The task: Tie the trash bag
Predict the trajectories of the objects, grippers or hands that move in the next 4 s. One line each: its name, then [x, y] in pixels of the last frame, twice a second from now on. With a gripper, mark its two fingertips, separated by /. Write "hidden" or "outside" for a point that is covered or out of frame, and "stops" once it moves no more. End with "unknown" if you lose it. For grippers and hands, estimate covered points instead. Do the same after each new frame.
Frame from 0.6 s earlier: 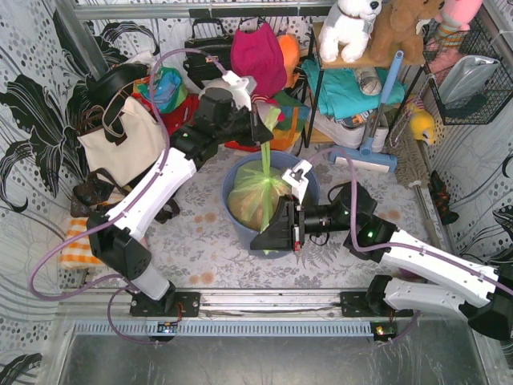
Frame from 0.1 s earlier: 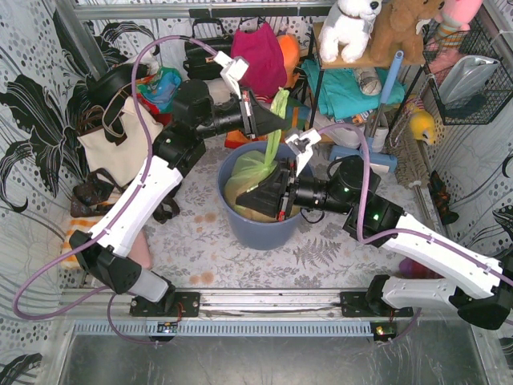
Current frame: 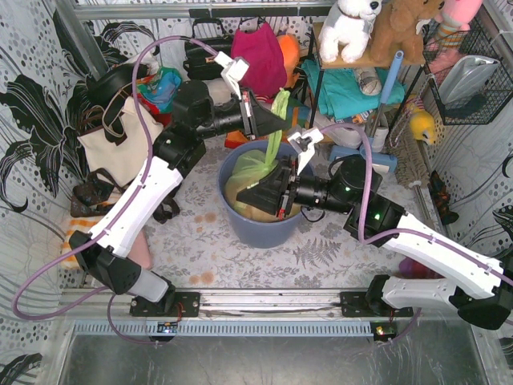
robot's left gripper: [284, 119]/[284, 119] [282, 128]/[282, 128] [250, 107]/[260, 111] [199, 116]/[224, 120] [155, 177]/[181, 167] [153, 197]/[178, 187] [162, 183]/[188, 179] stops
robot's right gripper: [238, 195]/[238, 195] [246, 170]/[248, 168] [263, 168]/[280, 156] [305, 147]/[337, 145] [355, 166]/[384, 174] [365, 196]/[392, 202] [357, 187]/[383, 189] stops

